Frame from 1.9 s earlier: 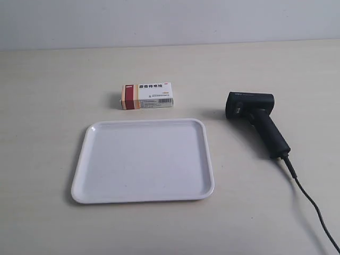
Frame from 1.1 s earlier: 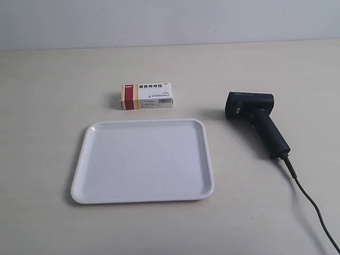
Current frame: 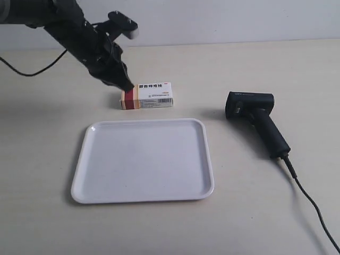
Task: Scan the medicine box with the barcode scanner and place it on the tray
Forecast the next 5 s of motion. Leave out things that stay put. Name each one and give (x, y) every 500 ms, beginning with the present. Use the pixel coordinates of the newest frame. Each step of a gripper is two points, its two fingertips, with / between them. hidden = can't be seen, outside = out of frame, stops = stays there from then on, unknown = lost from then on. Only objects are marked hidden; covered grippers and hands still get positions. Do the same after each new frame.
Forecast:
white and red medicine box: (147, 96) (147, 96) (147, 96) (149, 77) (132, 102) (127, 113) (126, 116) (125, 121) (116, 122) (109, 120) (112, 123)
black barcode scanner: (258, 120) (258, 120) (258, 120) (258, 120) (258, 120) (258, 120) (260, 120) (268, 120) (270, 126) (273, 112) (274, 107)
robot's left gripper: (129, 85)/(129, 85) (128, 73)/(144, 101) (141, 82)/(153, 111) (147, 78)/(154, 94) (134, 86)/(135, 111) (129, 105)/(129, 132) (129, 103)/(129, 130) (128, 108)/(128, 135) (121, 110)/(120, 136) (112, 109)/(112, 135) (116, 112)/(115, 137)
robot's right gripper: outside outside outside outside outside (259, 112)/(293, 114) (242, 123)/(278, 121) (257, 120)/(278, 115) (255, 132)/(277, 125) (260, 115)/(282, 106) (252, 118)/(273, 106)

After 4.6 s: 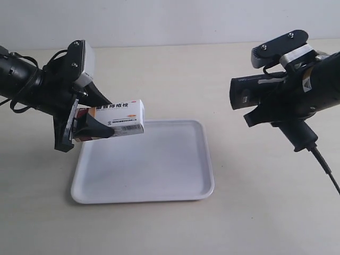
white and red medicine box: (109, 121) (113, 124) (117, 128) (120, 128) (126, 137) (137, 148) (141, 152) stops
black barcode scanner: (273, 108) (274, 106) (274, 105) (269, 112) (272, 111) (257, 129) (253, 133) stops
robot's left gripper: (113, 109)/(112, 134) (119, 112)/(116, 138) (123, 117)/(121, 142) (124, 119)/(121, 143) (128, 122)/(123, 146) (145, 140)/(143, 163) (141, 130)/(144, 170) (119, 54)/(121, 57) (34, 116)/(37, 118) outside outside
robot's right gripper: (258, 115)/(280, 106) (254, 116)/(275, 105) (262, 106)/(284, 95) (258, 116)/(279, 105) (255, 117)/(277, 106) (241, 141)/(262, 135) (241, 131)/(284, 123) outside outside outside outside

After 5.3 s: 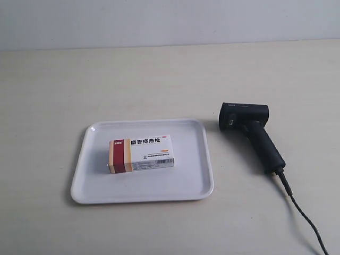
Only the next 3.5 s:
robot's right gripper: outside outside outside outside (337, 149)/(337, 149) outside outside outside

